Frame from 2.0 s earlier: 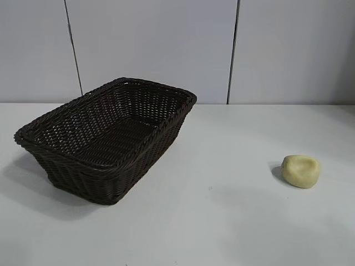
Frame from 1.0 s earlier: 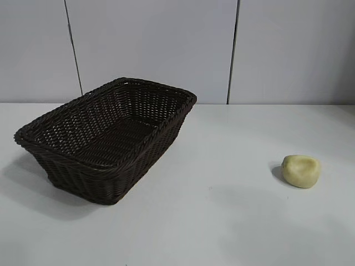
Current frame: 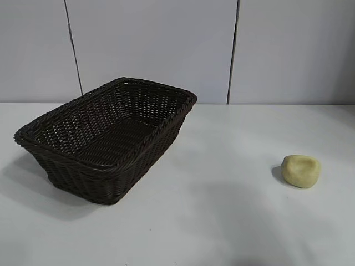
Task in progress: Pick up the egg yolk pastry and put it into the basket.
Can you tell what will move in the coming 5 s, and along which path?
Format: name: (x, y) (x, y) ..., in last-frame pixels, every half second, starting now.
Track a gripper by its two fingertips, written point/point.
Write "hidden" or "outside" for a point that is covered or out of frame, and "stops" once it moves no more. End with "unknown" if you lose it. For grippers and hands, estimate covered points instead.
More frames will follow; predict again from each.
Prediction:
left gripper: outside outside (14, 107)/(0, 135) (59, 97)/(13, 125) (71, 109)/(24, 136) (78, 115)/(30, 141) (78, 90)/(29, 125) (67, 122)/(10, 159) (84, 120)/(34, 163) (83, 147)/(35, 191) (65, 160)/(56, 172)
right gripper: outside (318, 69)/(354, 100) (287, 82)/(332, 113) (266, 84)/(308, 122) (233, 83)/(276, 115) (211, 99)/(256, 125) (212, 98)/(256, 125) stops

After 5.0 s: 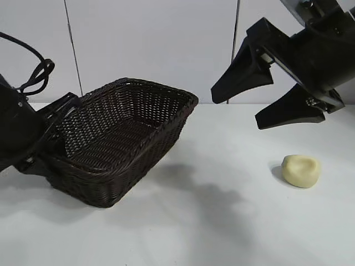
dark wicker basket: (109, 141) (125, 135) (126, 109) (133, 139) (137, 143) (141, 152) (143, 157) stops
left gripper: (65, 160)/(56, 172) (73, 147)/(64, 159) (57, 119)/(46, 125) (63, 135)/(49, 140) (67, 137)/(53, 142) (71, 149)/(57, 153) (74, 144)/(52, 148) (70, 102)/(17, 109) outside outside outside

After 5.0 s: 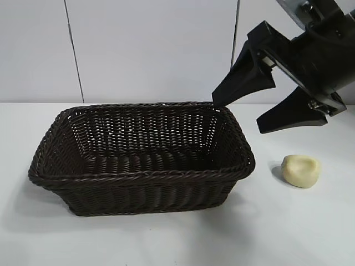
pale yellow egg yolk pastry: (301, 171) (301, 171) (301, 171) (301, 171) (301, 171) (301, 171) (301, 171) (301, 171) (301, 168) (306, 99) (233, 91)
right gripper: (213, 100)/(258, 127) (213, 101)/(258, 128) (212, 101)/(257, 129) (212, 100)/(257, 131) (227, 58)/(276, 84) (317, 69)/(352, 88) (299, 107)/(351, 125) (281, 147)/(330, 165) (298, 163)/(314, 162) (303, 95)/(320, 93) (230, 86)/(247, 84)

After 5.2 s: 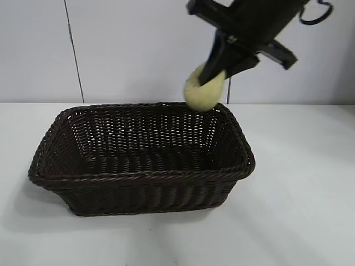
pale yellow egg yolk pastry: (204, 87) (159, 125) (158, 157) (158, 161) stops
right gripper: (201, 83)/(217, 81) (158, 122)/(173, 119) (149, 150)/(178, 154) (152, 138)/(202, 151) (190, 119)/(241, 128) (236, 105)/(288, 109) (320, 115)/(354, 114) (354, 122)/(354, 122) outside outside outside

